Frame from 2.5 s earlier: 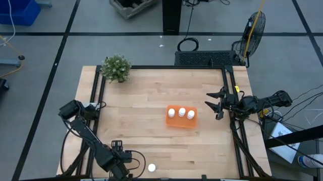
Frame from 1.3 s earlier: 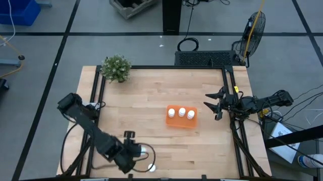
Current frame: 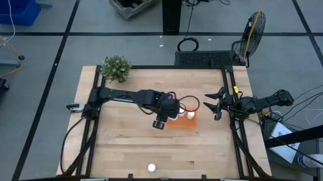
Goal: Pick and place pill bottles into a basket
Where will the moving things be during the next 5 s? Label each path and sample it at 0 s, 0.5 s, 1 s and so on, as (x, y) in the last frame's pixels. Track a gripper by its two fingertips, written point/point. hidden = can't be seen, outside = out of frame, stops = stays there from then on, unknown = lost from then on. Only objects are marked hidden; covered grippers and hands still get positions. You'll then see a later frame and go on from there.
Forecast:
orange basket: (182, 117) (182, 117) (182, 117) (178, 118) (176, 120) (175, 120) (173, 122) (170, 123) stops
white pill bottle: (173, 117) (172, 119) (171, 120) (168, 122) (165, 123) (165, 123) hidden (160, 127) stops
white pill bottle: (182, 112) (182, 112) hidden hidden hidden hidden hidden hidden hidden (172, 118) (172, 118)
white pill bottle: (191, 115) (191, 115) (191, 115) (187, 117) (185, 119) (184, 119) (182, 120) hidden (180, 121) stops
robot's left gripper: (170, 111)/(168, 117) (169, 113)/(167, 118) (167, 114)/(165, 120) (163, 117)/(161, 122) (160, 118)/(158, 123) (162, 117)/(161, 122) (157, 118)/(155, 123) (160, 119)/(157, 128) (171, 112)/(167, 127) (163, 107)/(157, 125) (155, 137)/(147, 155)

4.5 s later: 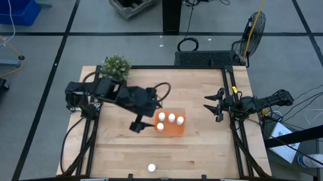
robot's left gripper: (163, 107)/(157, 125) (155, 137)/(147, 155) (154, 140)/(148, 156) (156, 145)/(149, 160) (154, 150)/(146, 165) (153, 153)/(146, 167) (155, 158)/(148, 172) (155, 158)/(147, 172) (155, 161)/(147, 174) (154, 163)/(148, 172) (153, 165)/(150, 170)

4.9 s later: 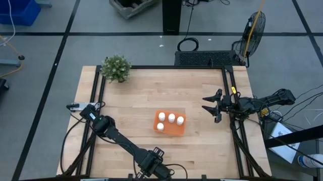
robot's left gripper: (154, 165)/(150, 170) (153, 157)/(150, 162) (158, 144)/(155, 150) (168, 123)/(166, 129) (171, 116)/(169, 122) (168, 121)/(167, 126) (169, 124)/(167, 129) (168, 124)/(167, 129) (168, 125)/(167, 131) (168, 123)/(166, 135) (175, 121)/(173, 133)

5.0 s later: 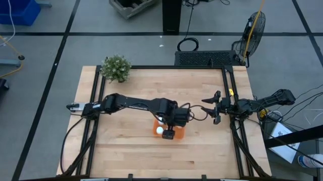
robot's left gripper: (175, 121)/(173, 133) (174, 117)/(172, 130) (174, 116)/(168, 131) (154, 107)/(147, 122) (124, 92)/(122, 106) (120, 95)/(119, 108) (123, 98)/(120, 110) (127, 101)/(124, 113) stops
robot's right gripper: (201, 107)/(202, 101) (201, 108)/(201, 101) (206, 114)/(204, 106) (213, 111)/(210, 103) (220, 107)/(217, 99) (220, 99)/(220, 91) (220, 100)/(220, 92) (219, 105)/(218, 97) (217, 105)/(216, 97) (210, 112)/(208, 104) (205, 119)/(203, 112)

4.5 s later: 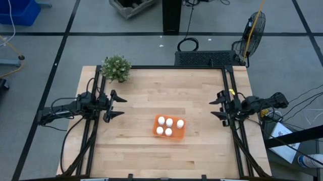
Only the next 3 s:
robot's right gripper: (210, 112)/(208, 104) (205, 119)/(203, 112) (203, 116)/(202, 109) (201, 108)/(202, 101) stops

